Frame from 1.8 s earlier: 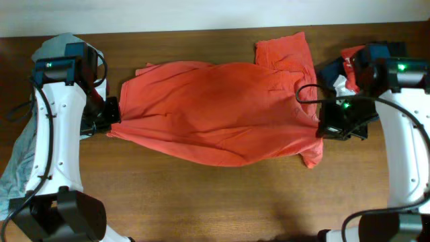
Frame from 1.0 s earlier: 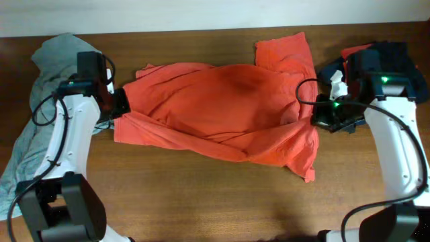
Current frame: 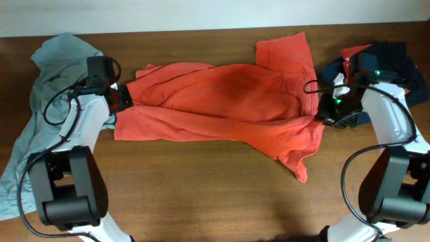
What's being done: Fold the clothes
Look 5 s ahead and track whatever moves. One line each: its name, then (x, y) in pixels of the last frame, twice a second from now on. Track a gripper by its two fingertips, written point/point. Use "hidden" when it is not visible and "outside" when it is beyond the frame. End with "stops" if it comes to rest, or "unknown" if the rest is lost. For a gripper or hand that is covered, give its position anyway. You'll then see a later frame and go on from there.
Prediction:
robot's right gripper: (315, 119)/(323, 122) (314, 125)/(331, 132) (292, 154)/(307, 159) (302, 163)/(312, 166) (289, 161)/(300, 163) (291, 165)/(303, 167) (294, 167)/(299, 168) (296, 163)/(297, 164) (309, 113)/(309, 113) (302, 97)/(302, 97) (303, 93)/(303, 93)

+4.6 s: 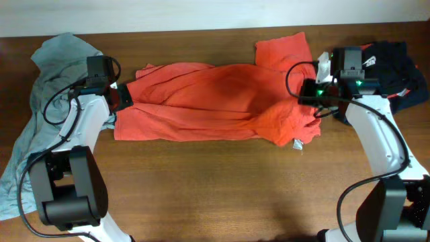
robot's left gripper: (116, 100)/(116, 100) (115, 100)/(115, 100) (111, 95)/(114, 94) (101, 103)/(131, 94) (104, 54)/(136, 52) (129, 66)/(154, 66) (132, 68)/(151, 69) (136, 71)/(147, 71) (144, 71)/(144, 71) (137, 56)/(137, 56) (139, 62)/(139, 62)
robot's right gripper: (302, 93)/(302, 93) (301, 98)/(301, 98) (295, 101)/(306, 105) (294, 91)/(314, 97) (297, 57)/(326, 61) (296, 62)/(324, 66) (296, 63)/(324, 66) (296, 62)/(324, 65) (296, 62)/(324, 65) (294, 43)/(321, 44) (284, 51)/(308, 54)

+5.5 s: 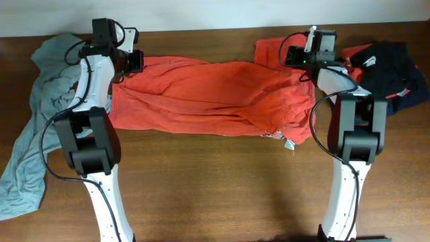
red T-shirt: (219, 93) (219, 93) (217, 93) (215, 93) (212, 92) (212, 99) (209, 106) stops
robot's left gripper: (140, 62)/(140, 62) (140, 62)/(140, 62) (140, 62)/(140, 62) (140, 62)/(140, 62) (133, 50)/(133, 50) (121, 67)/(121, 67) (112, 90)/(112, 90) (112, 98)/(112, 98) (79, 89)/(111, 88) (106, 97)/(133, 94) (100, 97)/(126, 92)
robot's right gripper: (289, 53)/(312, 57) (302, 54)/(307, 56) (306, 56)/(306, 56) (314, 35)/(315, 35) (300, 56)/(300, 56) (308, 69)/(308, 69) (309, 88)/(309, 88) (310, 106)/(310, 107) (317, 103)/(327, 107) (305, 99)/(314, 102) (303, 98)/(313, 101)

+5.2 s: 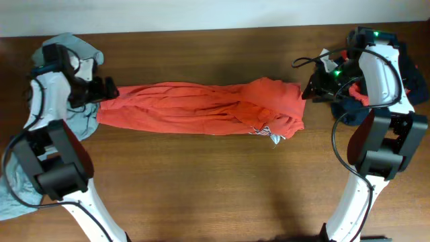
robot's left gripper: (90, 99)/(117, 92) (89, 105)/(116, 98) (90, 114)/(116, 106) (69, 119)/(95, 107) (58, 122)/(84, 109) (54, 122)/(79, 108) (66, 97)/(92, 86) (92, 90)/(114, 83) (106, 103)/(125, 97) (100, 101)/(121, 96) (108, 102)/(126, 98)

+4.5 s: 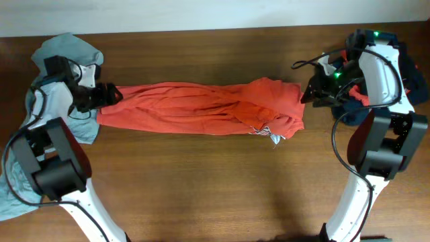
red T-shirt: (207, 108) (199, 107) (191, 106) (183, 106) (204, 106) (219, 106) (222, 107) stops
robot's left gripper: (100, 101)/(121, 96) (108, 102)/(126, 98) (122, 102)/(123, 102) (95, 88)/(97, 87) (155, 80)/(157, 80) (182, 85)/(184, 85) (191, 86)/(212, 92) (197, 82)/(218, 87) (184, 70)/(207, 75) stops
robot's right gripper: (301, 102)/(313, 105) (301, 102)/(313, 106) (301, 102)/(313, 106) (301, 102)/(313, 105) (302, 102)/(314, 105) (303, 102)/(314, 106) (303, 102)/(314, 105) (302, 101)/(314, 105) (289, 102)/(302, 107) (274, 111)/(289, 116) (277, 114)/(278, 115)

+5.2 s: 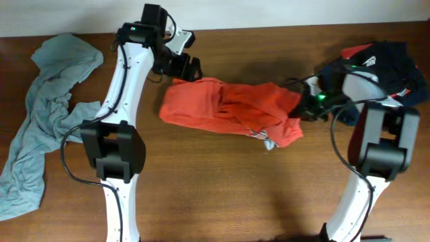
red T-shirt: (232, 110) (249, 101) (223, 97) (202, 94) (198, 94) stops
robot's left gripper: (177, 71)/(201, 76) (156, 60)/(181, 63) (119, 54)/(145, 53) (120, 54)/(145, 53) (120, 53)/(145, 52) (119, 53)/(145, 52) (119, 53)/(145, 52) (120, 53)/(145, 52) (119, 53)/(144, 52) (118, 53)/(144, 52) (135, 77)/(158, 74)
robot's right gripper: (291, 116)/(292, 117) (295, 86)/(295, 86) (228, 74)/(229, 74) (184, 82)/(206, 76) (172, 93)/(194, 84) (187, 92)/(203, 86) (181, 103)/(195, 96) (196, 98)/(196, 98) (181, 113)/(182, 112) (164, 128)/(187, 113) (211, 63)/(241, 59)

